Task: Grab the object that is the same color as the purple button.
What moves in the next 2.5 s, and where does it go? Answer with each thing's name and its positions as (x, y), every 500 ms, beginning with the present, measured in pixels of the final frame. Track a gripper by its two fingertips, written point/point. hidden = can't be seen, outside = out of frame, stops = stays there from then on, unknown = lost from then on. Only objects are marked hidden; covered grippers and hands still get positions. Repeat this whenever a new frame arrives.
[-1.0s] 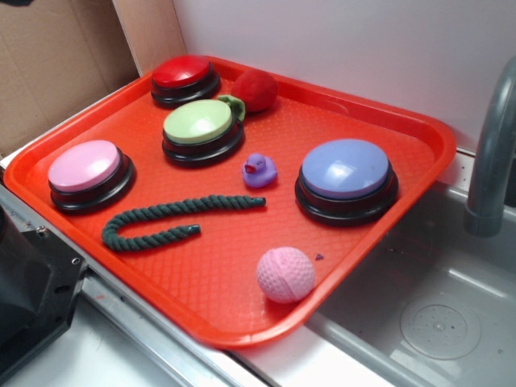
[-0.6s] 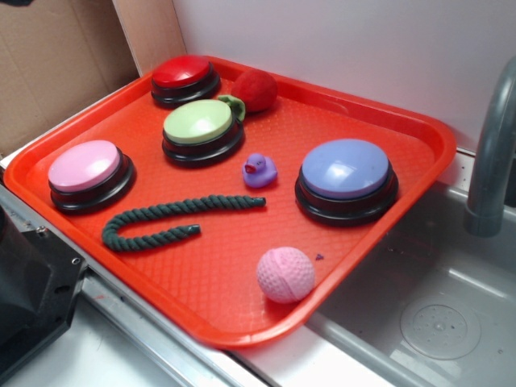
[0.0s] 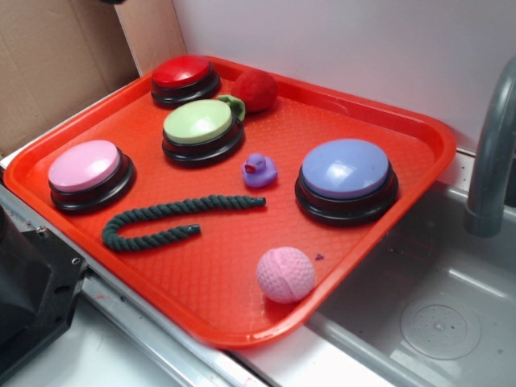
small purple rubber duck: (259, 171) (259, 171) (259, 171) (259, 171) (260, 172) (240, 138)
robot's right gripper: outside (222, 17)/(212, 61) (268, 100)/(252, 138) (273, 150)/(254, 188) (279, 165)/(264, 200) (258, 149)/(252, 175)

